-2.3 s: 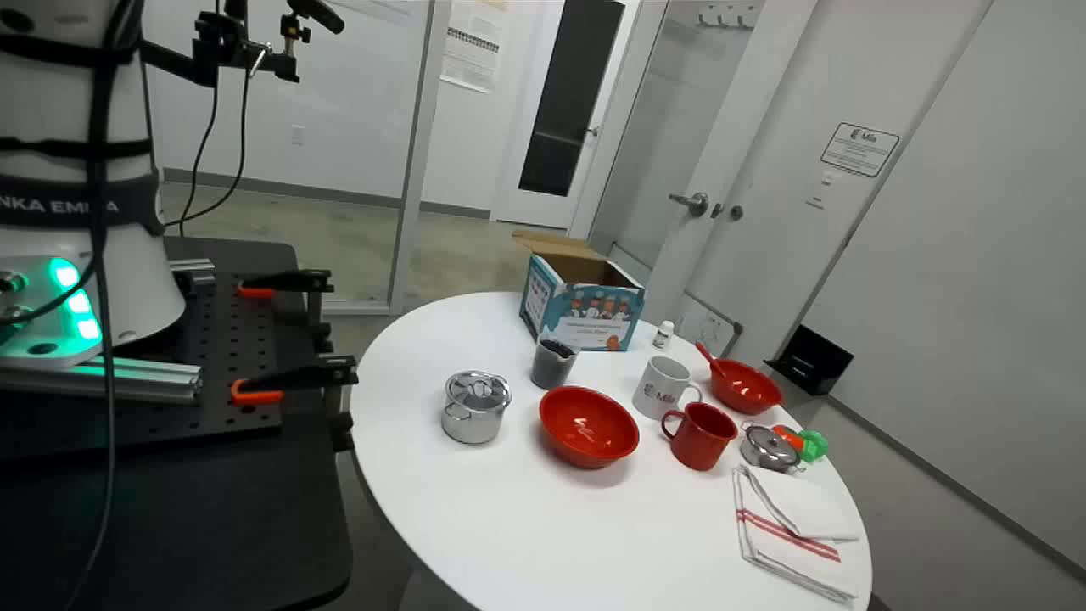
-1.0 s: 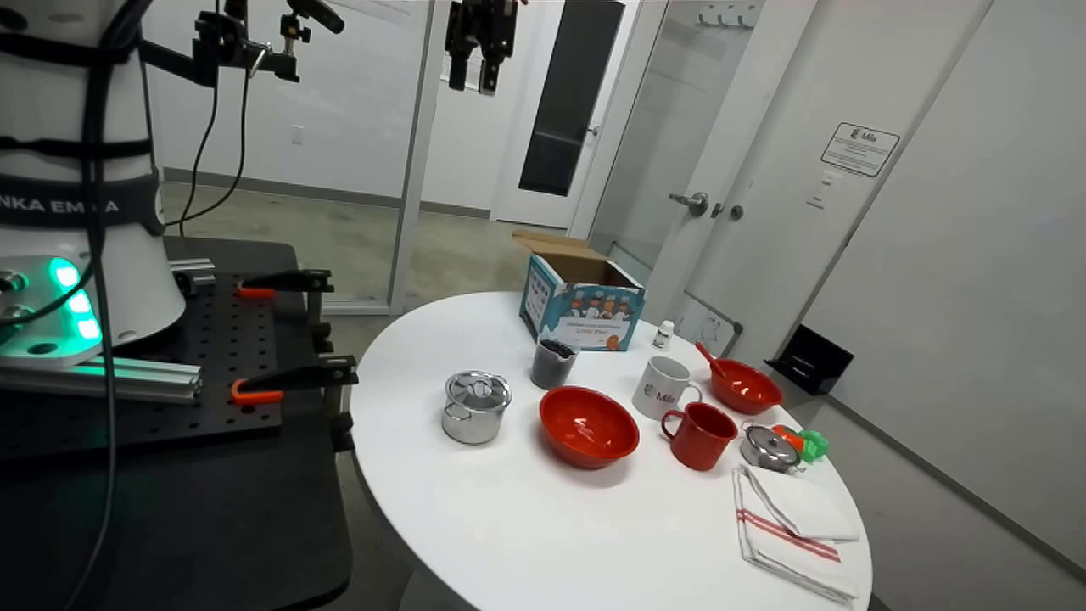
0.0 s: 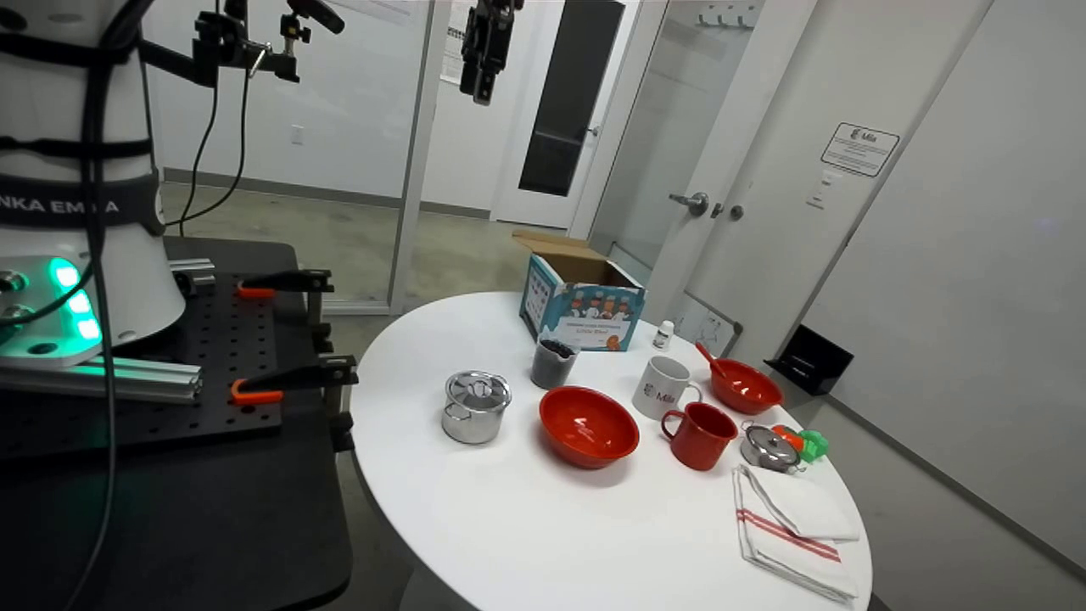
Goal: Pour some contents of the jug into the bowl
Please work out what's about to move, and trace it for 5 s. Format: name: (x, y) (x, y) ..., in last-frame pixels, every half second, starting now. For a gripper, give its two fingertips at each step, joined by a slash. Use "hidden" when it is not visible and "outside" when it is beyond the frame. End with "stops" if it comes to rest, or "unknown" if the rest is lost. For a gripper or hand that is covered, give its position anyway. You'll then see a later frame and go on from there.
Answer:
gripper: (485, 105)/(471, 96) (525, 127)/(527, 112) (563, 184)/(573, 174) (565, 224)/(582, 217) (562, 231)/(582, 224) (558, 233)/(593, 232) (544, 268)/(580, 271) (546, 293)/(581, 297) (548, 307)/(580, 311) (544, 314)/(578, 321) (537, 319)/(571, 329)

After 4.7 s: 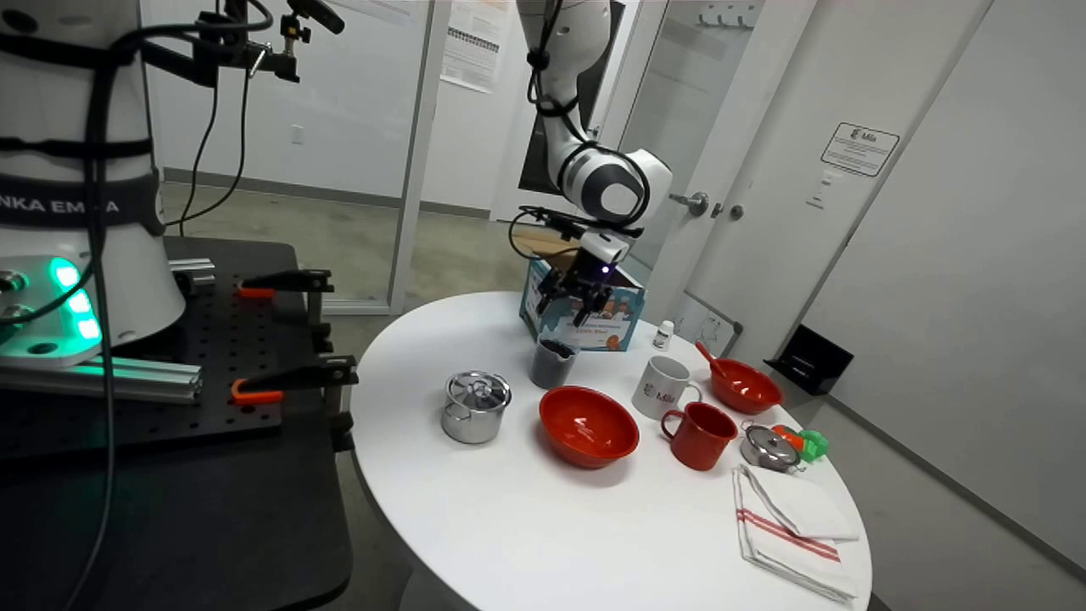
clear plastic jug: (553, 358) (554, 358) (556, 358) (557, 358) (560, 355) (561, 353) (560, 355) (562, 354) (568, 347) (578, 323) (580, 303)
gripper: (541, 317)/(575, 325) (533, 323)/(567, 334) (536, 337)/(559, 344) (547, 341)/(551, 342) (552, 338)/(553, 339) (547, 333)/(564, 338) (543, 326)/(574, 335) (552, 327)/(567, 331) (554, 327)/(564, 330) (569, 295)/(578, 297) (567, 272)/(578, 275)

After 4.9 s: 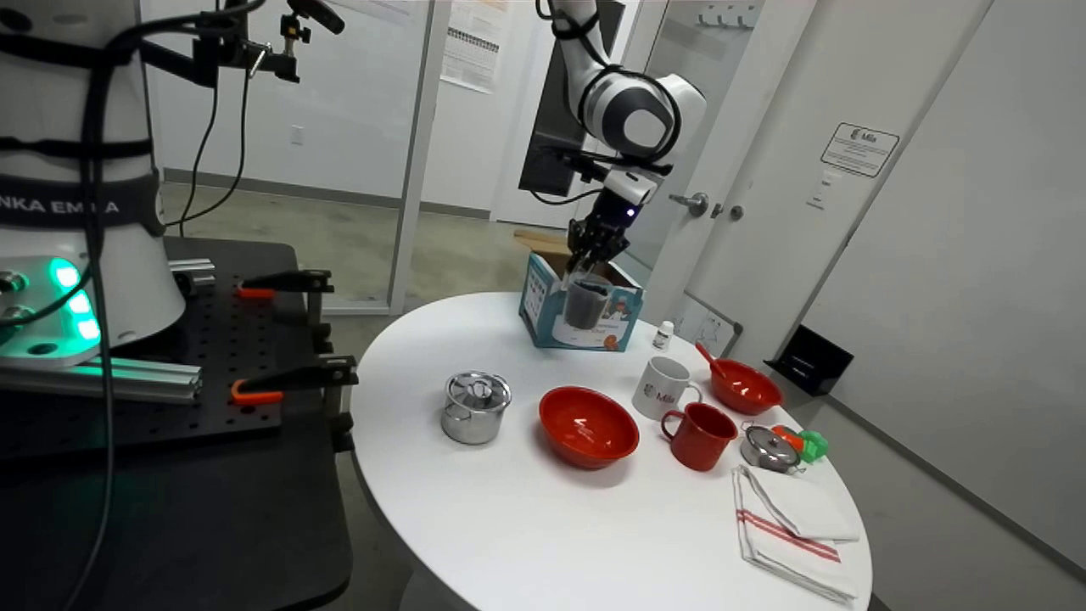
clear plastic jug: (585, 300) (564, 311) (543, 321) (538, 297) (539, 285) (548, 291) (550, 301) (557, 304) (568, 303) (569, 308) (579, 316)
gripper: (571, 274)/(581, 277) (551, 275)/(564, 278) (531, 286)/(545, 288) (524, 265)/(538, 265) (511, 251)/(523, 251) (527, 260)/(539, 260) (534, 270)/(546, 270) (541, 276)/(553, 276) (556, 272)/(569, 271) (554, 280)/(567, 279) (572, 292)/(584, 291)

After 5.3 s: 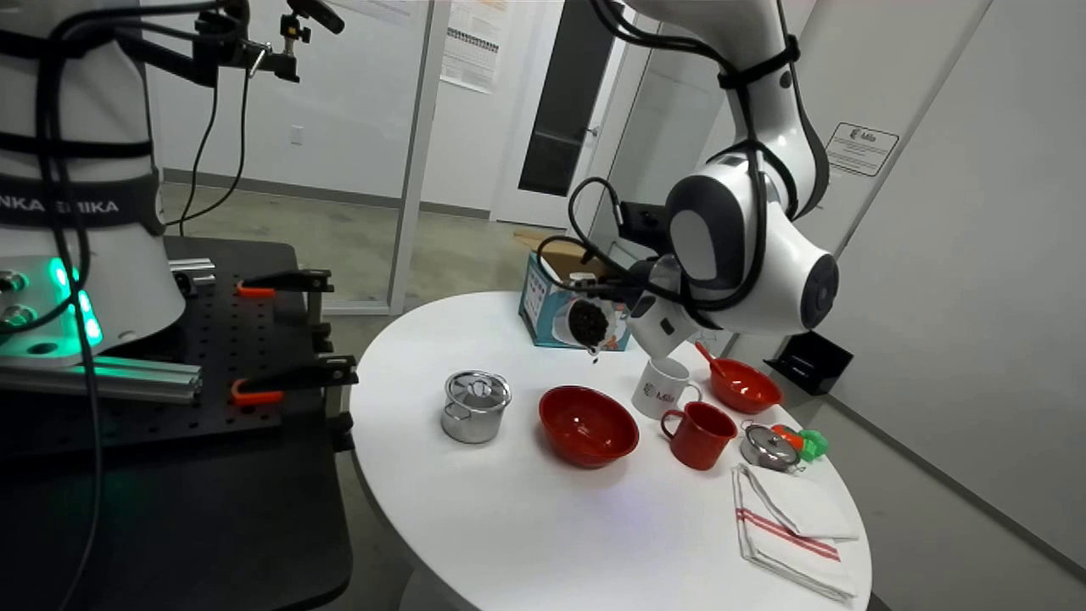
clear plastic jug: (584, 321) (582, 335) (587, 331) (591, 323) (595, 316) (597, 317) (599, 321) (600, 325) (601, 331) stops
gripper: (574, 290)/(587, 290) (572, 304)/(586, 305) (577, 300)/(591, 301) (582, 290)/(596, 291) (586, 283)/(599, 284) (589, 274)/(603, 275) (591, 273)/(605, 275) (591, 287)/(605, 288) (584, 307)/(598, 308) stops

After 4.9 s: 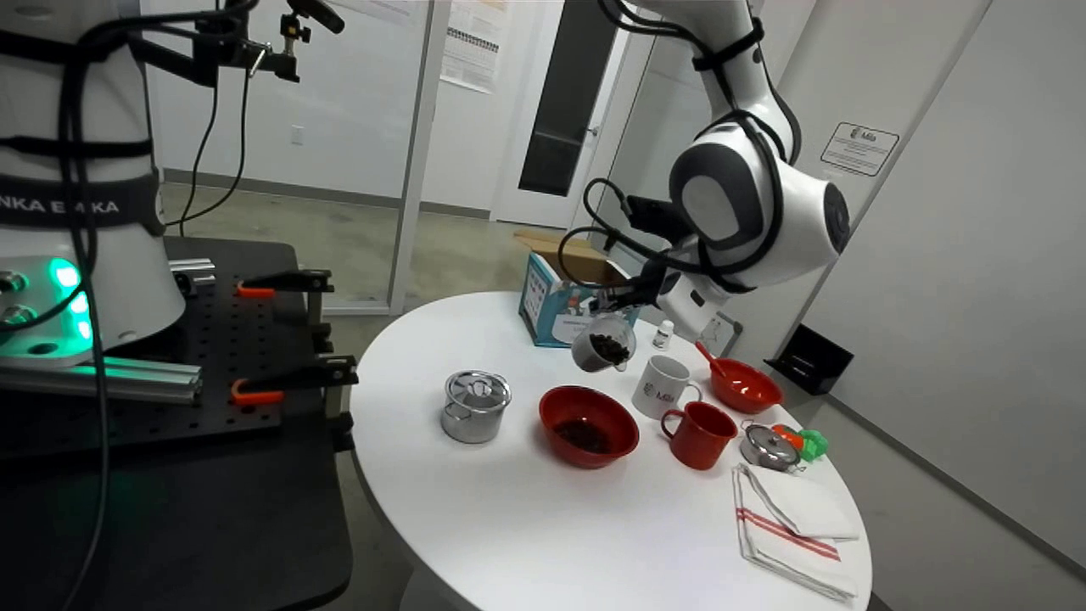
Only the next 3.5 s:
clear plastic jug: (602, 343) (598, 314) (578, 313) (561, 334) (556, 356) (561, 376) stops
gripper: (589, 311)/(601, 311) (578, 287)/(588, 285) (556, 286)/(564, 285) (537, 308)/(544, 307) (532, 334)/(540, 332) (537, 352)/(545, 350) (541, 351)/(561, 348) (559, 316)/(588, 312)

